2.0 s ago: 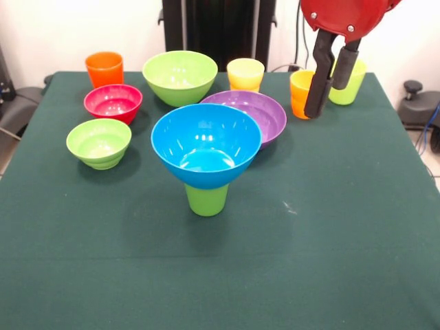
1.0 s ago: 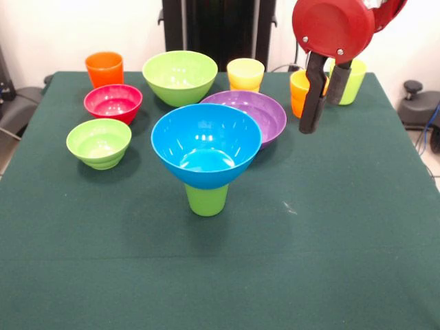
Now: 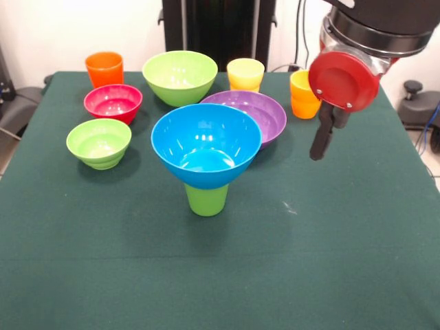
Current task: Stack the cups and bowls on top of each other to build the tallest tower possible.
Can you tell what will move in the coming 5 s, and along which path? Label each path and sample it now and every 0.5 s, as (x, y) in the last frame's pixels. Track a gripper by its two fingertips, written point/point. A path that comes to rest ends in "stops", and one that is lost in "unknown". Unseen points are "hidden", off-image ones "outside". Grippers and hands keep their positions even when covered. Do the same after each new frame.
gripper: (344, 128)/(328, 151) (345, 123)/(329, 146) (349, 126)/(333, 147) (359, 123)/(345, 142) (357, 118)/(344, 137) (337, 110)/(332, 132) (327, 109)/(330, 133) (366, 122)/(369, 145) (364, 123)/(369, 146) (346, 124)/(365, 150) (315, 128)/(341, 152)

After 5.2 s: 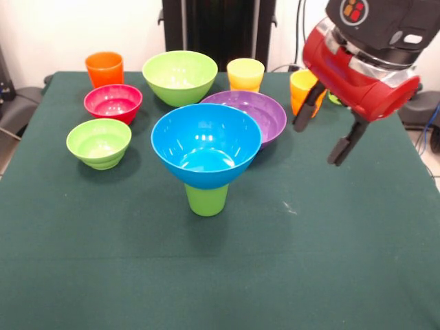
gripper: (300, 130)/(326, 154) (259, 129)/(283, 154) (237, 126)/(259, 151) (233, 122)/(252, 147) (233, 125)/(251, 150) (237, 129)/(254, 153) (241, 123)/(258, 148) (264, 102)/(283, 127) (287, 94)/(306, 118) (294, 91)/(311, 115) (290, 87)/(306, 112)

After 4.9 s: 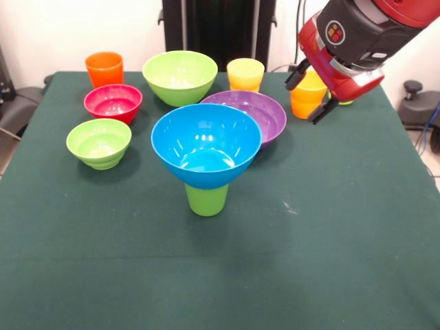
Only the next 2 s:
gripper: (291, 88)/(308, 113) (285, 89)/(300, 113) (281, 99)/(295, 122) (273, 110)/(286, 132) (269, 118)/(280, 139)

